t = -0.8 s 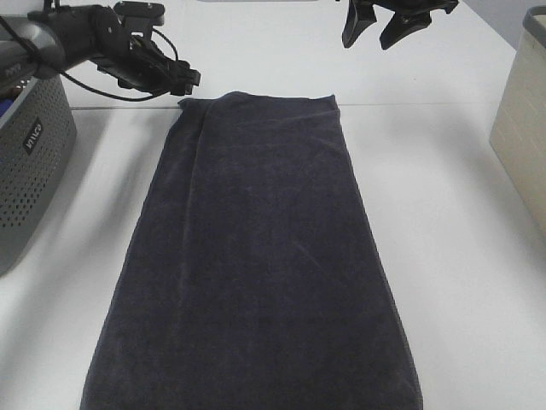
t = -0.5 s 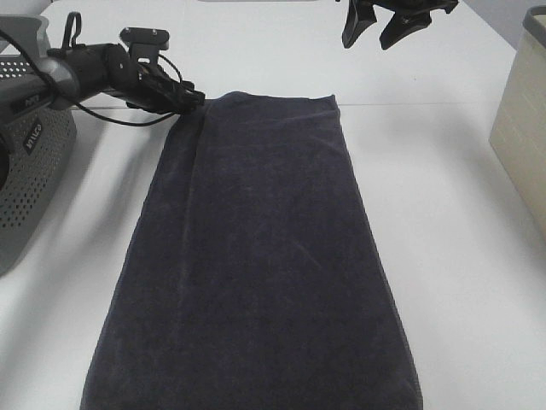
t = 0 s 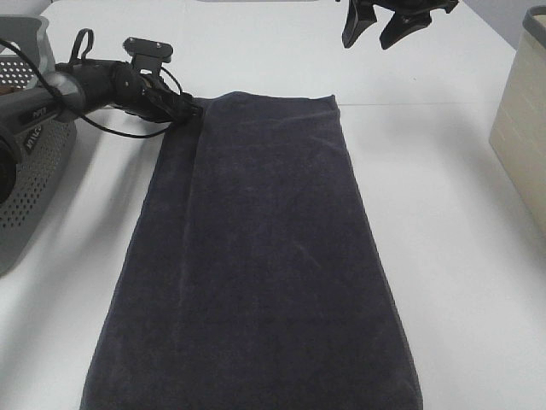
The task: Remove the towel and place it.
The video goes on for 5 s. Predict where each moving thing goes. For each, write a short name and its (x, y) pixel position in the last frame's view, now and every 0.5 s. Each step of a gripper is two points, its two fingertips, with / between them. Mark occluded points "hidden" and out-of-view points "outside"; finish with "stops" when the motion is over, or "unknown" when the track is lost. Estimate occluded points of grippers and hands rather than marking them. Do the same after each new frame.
left gripper: (200, 113)/(188, 120) (191, 99)/(179, 105) (181, 84)/(161, 89) (132, 50)/(84, 46) outside outside outside outside outside outside outside

